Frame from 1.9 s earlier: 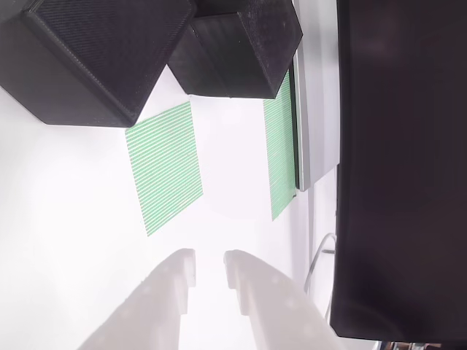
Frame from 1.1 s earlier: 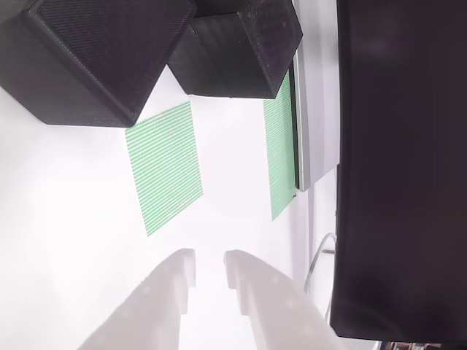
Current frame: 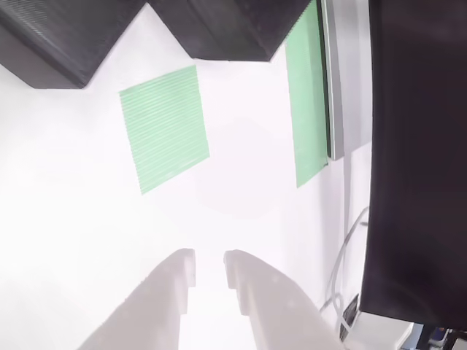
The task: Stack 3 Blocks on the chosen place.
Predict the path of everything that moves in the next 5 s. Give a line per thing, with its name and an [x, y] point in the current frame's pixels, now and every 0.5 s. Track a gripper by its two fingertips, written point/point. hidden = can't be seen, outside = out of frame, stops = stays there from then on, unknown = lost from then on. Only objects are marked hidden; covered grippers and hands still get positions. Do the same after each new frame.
black cube with seam: [230, 11] [231, 21] [274, 89] [283, 152] [281, 212] [291, 241] [287, 246] [285, 246] [285, 246] [285, 246] [290, 253]
smooth black cube: hidden hidden [230, 2] [267, 12] [280, 32] [273, 45] [263, 62] [332, 51] hidden hidden hidden
textured black cube: [55, 15] [25, 14] [78, 11] [76, 22] [58, 38] [40, 46] [34, 59] [91, 65] [94, 24] [63, 21] [53, 35]
white gripper: [190, 250]/[230, 252] [190, 250]/[237, 251] [190, 249]/[271, 245] [190, 249]/[338, 245] [190, 249]/[383, 246] [190, 249]/[398, 247] [187, 249]/[390, 247] [187, 249]/[387, 246] [187, 249]/[387, 246] [187, 249]/[387, 246] [188, 249]/[402, 249]

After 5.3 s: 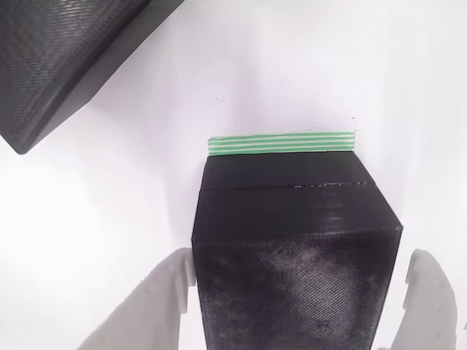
black cube with seam: [296, 259] [285, 277] [188, 310] [149, 332] [128, 341] hidden hidden hidden hidden [186, 332] [196, 282]
smooth black cube: hidden [299, 4] [332, 104] [329, 161] [313, 209] [327, 233] [323, 262] [310, 262] [297, 262] [287, 262] [287, 262]
textured black cube: [58, 36] [113, 77] [139, 118] [118, 148] [106, 162] [97, 170] [88, 177] [84, 163] [81, 149] [83, 121] [93, 57]
white gripper: [189, 249]/[417, 251] [190, 249]/[420, 251] [190, 249]/[425, 252] [190, 249]/[466, 267] [190, 249]/[466, 267] [190, 249]/[466, 266] [190, 249]/[462, 260] [188, 248]/[438, 255] [186, 248]/[413, 251] [184, 248]/[394, 247] [184, 248]/[394, 247]

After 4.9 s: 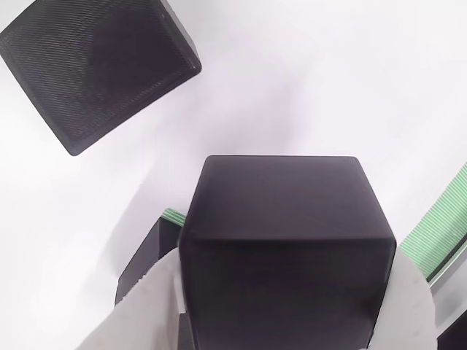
black cube with seam: [186, 288] [235, 257] [245, 221] [255, 186] [248, 222] [241, 259] [237, 281] hidden hidden hidden [188, 348]
smooth black cube: [287, 262] [287, 262] [287, 262] [287, 262] [270, 292] [254, 321] [244, 339] hidden hidden hidden hidden
textured black cube: [100, 58] [66, 51] [49, 29] [33, 7] [95, 20] [157, 33] [215, 71] [266, 149] [317, 227] [305, 224] [292, 220]
white gripper: [184, 248]/[394, 247] [184, 248]/[394, 247] [184, 248]/[394, 247] [184, 248]/[394, 247] [186, 248]/[407, 249] [189, 248]/[420, 251] [190, 248]/[428, 252] [190, 248]/[428, 252] [190, 249]/[428, 252] [188, 248]/[412, 249] [186, 248]/[396, 247]

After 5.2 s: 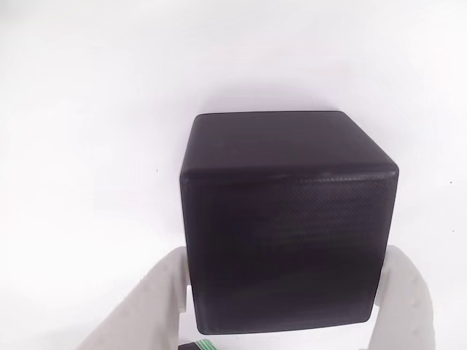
black cube with seam: [188, 348] [167, 345] [137, 317] [83, 181] [77, 52] hidden hidden hidden hidden hidden hidden
smooth black cube: hidden hidden hidden [86, 269] [96, 115] [152, 23] [227, 9] [278, 13] [307, 17] [306, 28] [299, 40]

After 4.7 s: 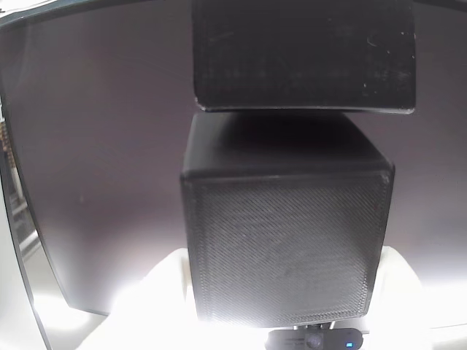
black cube with seam: hidden hidden hidden hidden hidden hidden hidden hidden hidden [79, 181] [177, 205]
smooth black cube: [304, 33] [295, 45] [287, 48] [284, 50] [274, 49] [276, 47] [232, 30] [128, 4] [80, 63] [162, 193] [274, 215]
textured black cube: [286, 217] [286, 217] [286, 217] [286, 217] [286, 217] [288, 215] [266, 177] [213, 95] [176, 127] [279, 217] [396, 231]
white gripper: [186, 249]/[386, 246] [186, 249]/[386, 246] [186, 249]/[386, 246] [186, 249]/[386, 246] [186, 249]/[386, 246] [188, 249]/[396, 248] [189, 250]/[381, 248] [190, 250]/[312, 244] [190, 250]/[231, 251] stops

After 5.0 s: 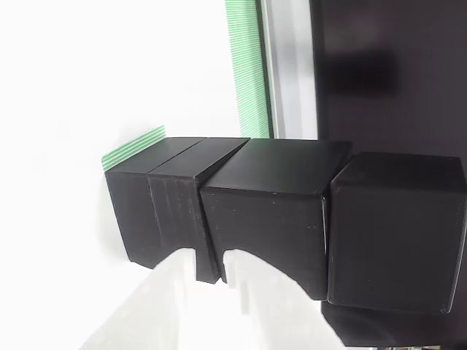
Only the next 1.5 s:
black cube with seam: [177, 205] [161, 180] [159, 177] [157, 175]
smooth black cube: [274, 215] [259, 188] [258, 185] [257, 181]
textured black cube: [396, 231] [390, 201] [389, 198] [389, 195]

